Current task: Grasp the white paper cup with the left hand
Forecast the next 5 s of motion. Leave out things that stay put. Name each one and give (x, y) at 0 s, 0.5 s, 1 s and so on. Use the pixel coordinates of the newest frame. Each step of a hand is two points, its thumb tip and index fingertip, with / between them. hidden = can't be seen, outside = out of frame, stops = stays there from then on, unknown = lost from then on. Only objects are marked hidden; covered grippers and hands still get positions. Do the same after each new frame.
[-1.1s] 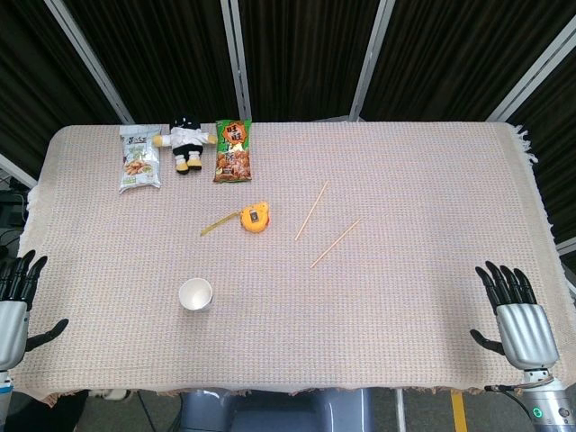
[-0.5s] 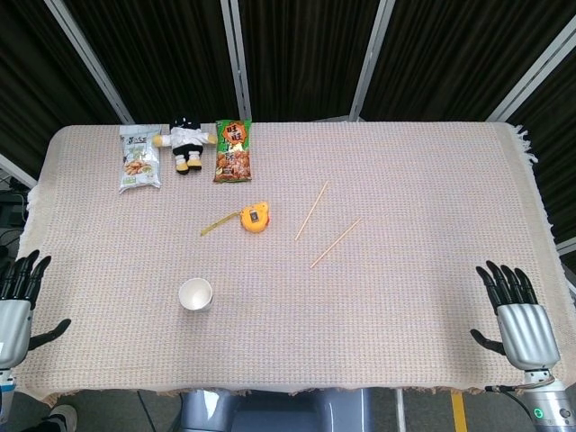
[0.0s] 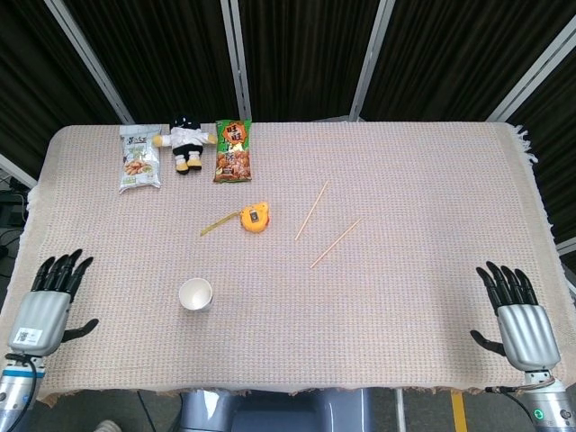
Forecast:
white paper cup: (195, 295) (195, 295) (197, 294) (201, 292) (207, 293) (209, 293) (190, 290) (189, 290) (190, 290) (197, 292) (224, 291)
left hand: (97, 320)/(92, 258) (148, 313)/(157, 265) (176, 309)/(187, 267) (197, 306)/(209, 271) (203, 305)/(212, 275) (205, 306)/(213, 275) (180, 308)/(188, 259) (182, 310)/(192, 264) (197, 309)/(205, 271) (210, 308)/(214, 277) (239, 305)/(238, 276)

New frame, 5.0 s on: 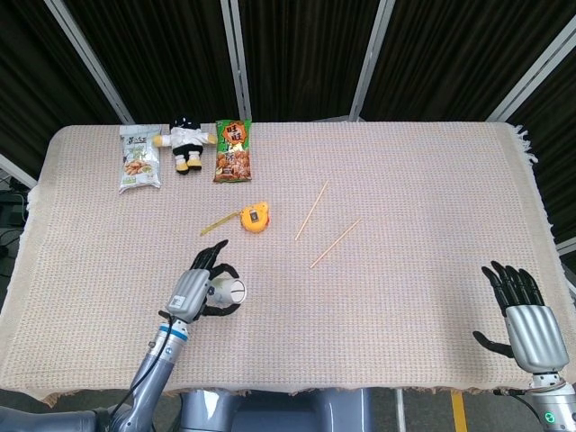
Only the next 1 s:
white paper cup: (224, 291) (225, 305) (214, 300)
left hand: (239, 305)/(238, 276) (237, 319)/(238, 292) (211, 316)/(211, 269)

